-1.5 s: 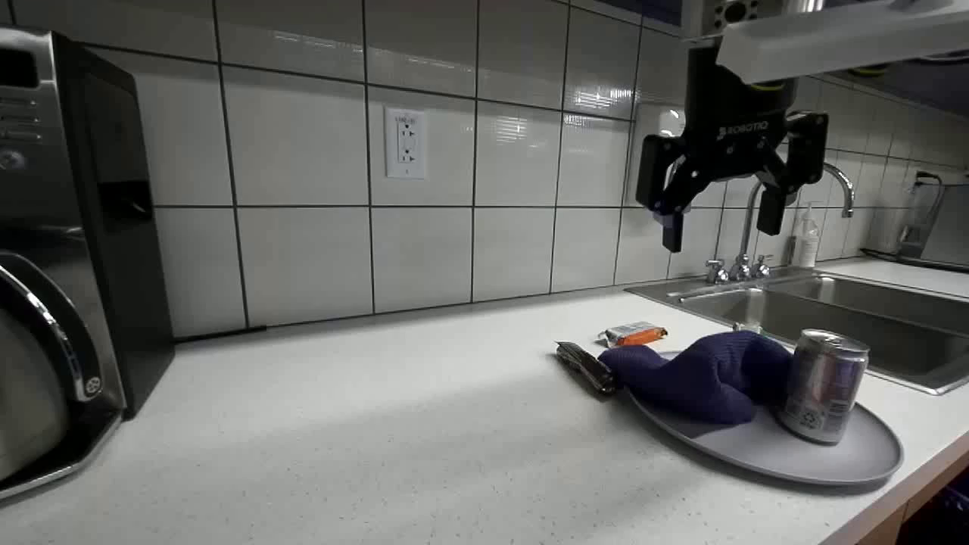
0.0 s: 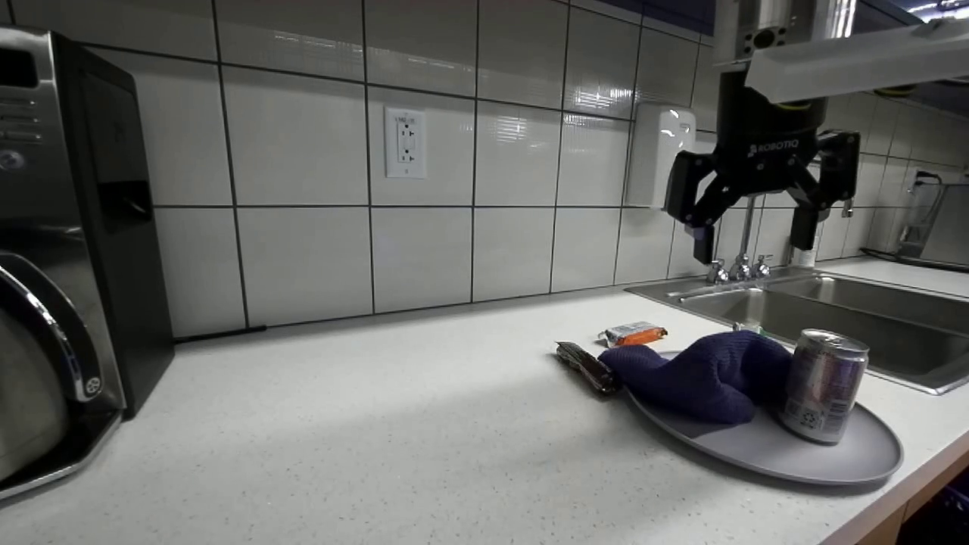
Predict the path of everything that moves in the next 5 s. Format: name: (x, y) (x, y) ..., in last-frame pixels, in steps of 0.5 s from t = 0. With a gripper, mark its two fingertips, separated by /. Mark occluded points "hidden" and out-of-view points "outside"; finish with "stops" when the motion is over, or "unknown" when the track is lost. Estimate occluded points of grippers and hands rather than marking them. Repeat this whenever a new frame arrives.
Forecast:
gripper: (792, 245)/(706, 260) (808, 258)/(727, 271) (826, 264)/(757, 277) (855, 277)/(793, 292) (864, 275)/(802, 287) (867, 279)/(805, 292) (867, 279)/(805, 292) (874, 279)/(811, 292) (892, 281)/(833, 293) (890, 293)/(838, 307) (872, 314)/(826, 330)

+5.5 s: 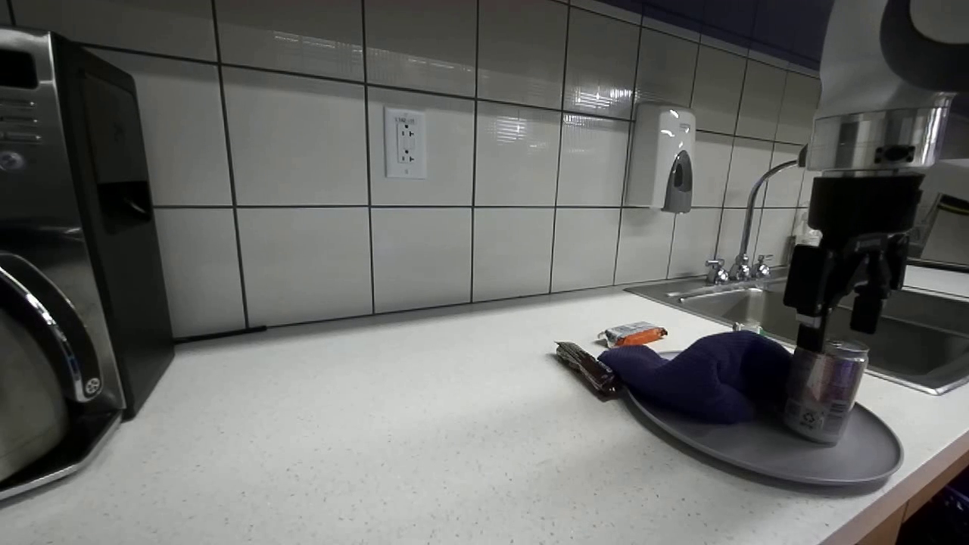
silver soda can: (824, 386) (824, 386) (824, 386) (826, 385) (837, 373) (847, 361) (832, 343) (818, 326) (799, 317) (767, 333) (728, 348)
gripper: (858, 330)/(815, 349) (848, 351)/(806, 371) (841, 364)/(808, 381) (837, 366)/(811, 381) (840, 363)/(813, 378) (862, 339)/(836, 351) (876, 302)/(851, 312) (846, 290)/(823, 299) (810, 293)/(789, 305) (775, 306)/(757, 323) (738, 319)/(716, 339)

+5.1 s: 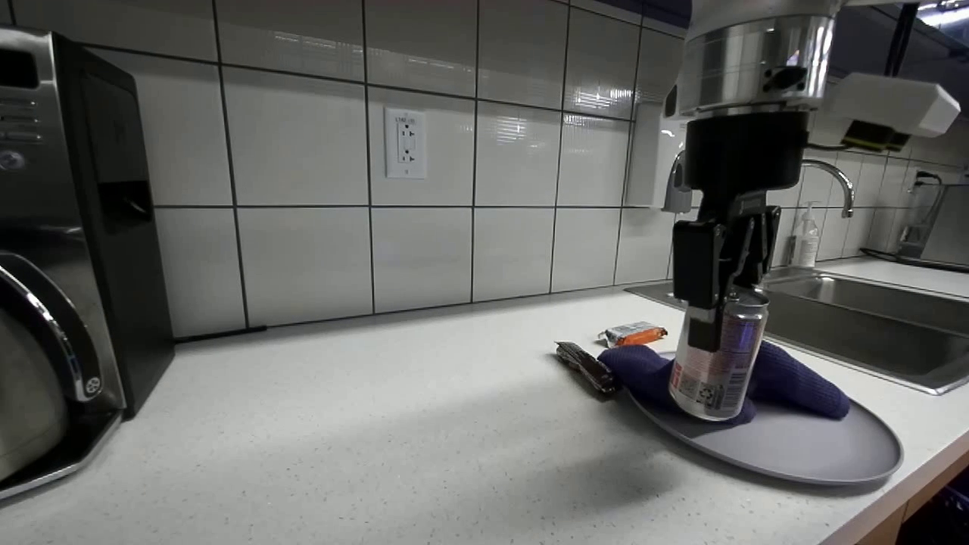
silver soda can: (718, 353) (687, 390) (654, 425) (645, 457) (640, 457) (642, 455) (645, 448) stops
gripper: (729, 324)/(706, 346) (700, 358)/(671, 383) (669, 393)/(636, 419) (659, 422)/(627, 453) (657, 403)/(608, 446) (656, 378)/(604, 415) (673, 334)/(620, 357) (692, 315)/(634, 332) (735, 311)/(666, 322) (751, 315)/(679, 323) (755, 315)/(681, 323)

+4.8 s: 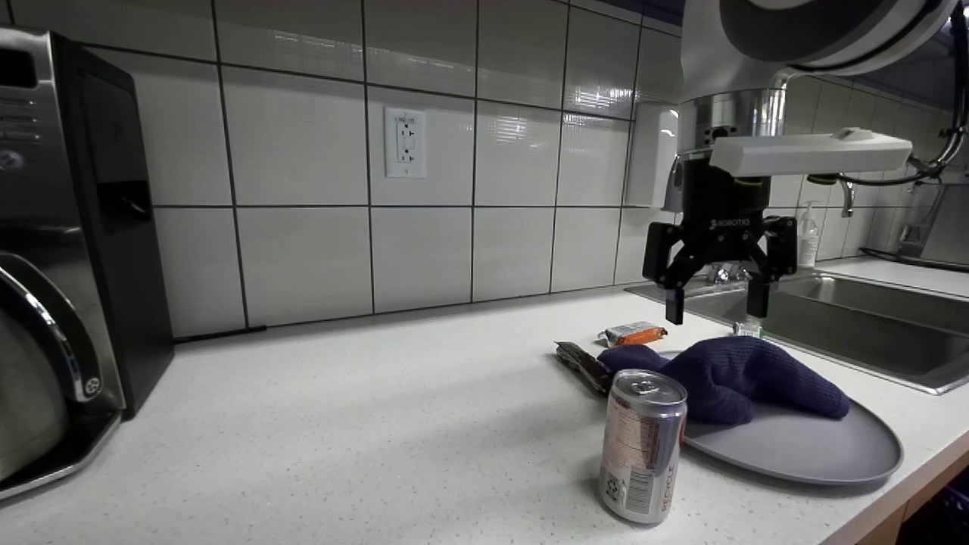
dark purple towel: (724, 377) (724, 377) (724, 377) (724, 377) (724, 379) (723, 380) (722, 379) (720, 370) (716, 352) (698, 331) (663, 313)
gripper: (751, 315)/(678, 323) (772, 314)/(694, 316) (789, 323)/(701, 319) (785, 352)/(694, 344) (776, 381)/(688, 373) (759, 398)/(687, 391) (735, 398)/(714, 396) (730, 381)/(727, 380) (722, 338)/(719, 338) (696, 293)/(693, 292) (657, 261)/(654, 261)

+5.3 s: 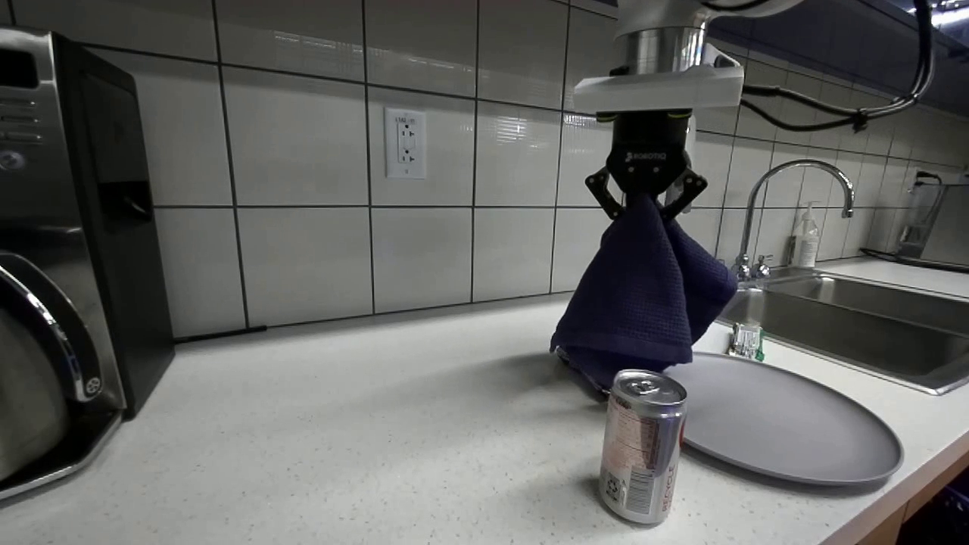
dark purple towel: (642, 304) (606, 309) (550, 327) (506, 371) (485, 396) (478, 403) stops
gripper: (637, 255)/(634, 255) (597, 261)/(594, 260) (547, 272)/(544, 271) (504, 328)/(501, 328) (485, 365)/(482, 365) (478, 366)/(467, 366) (506, 340)/(449, 340) (531, 309)/(455, 309) (546, 297)/(471, 296) stops

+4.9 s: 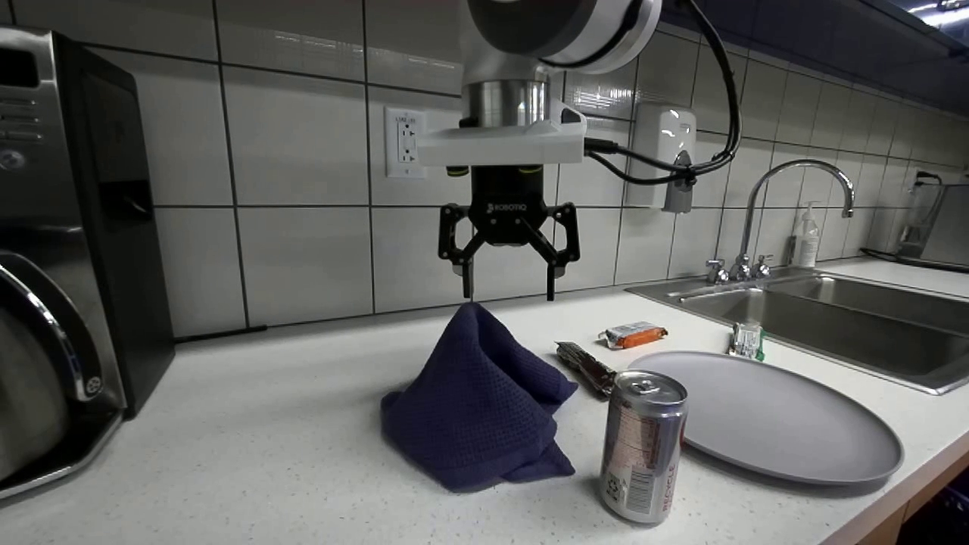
gripper: (547, 297)/(471, 296) (547, 297)/(471, 296) (551, 297)/(477, 296) (572, 292)/(502, 291) (577, 308)/(511, 307) (588, 319)/(523, 321) (607, 332)/(544, 335) (614, 344)/(553, 348) (609, 363)/(548, 367) stops

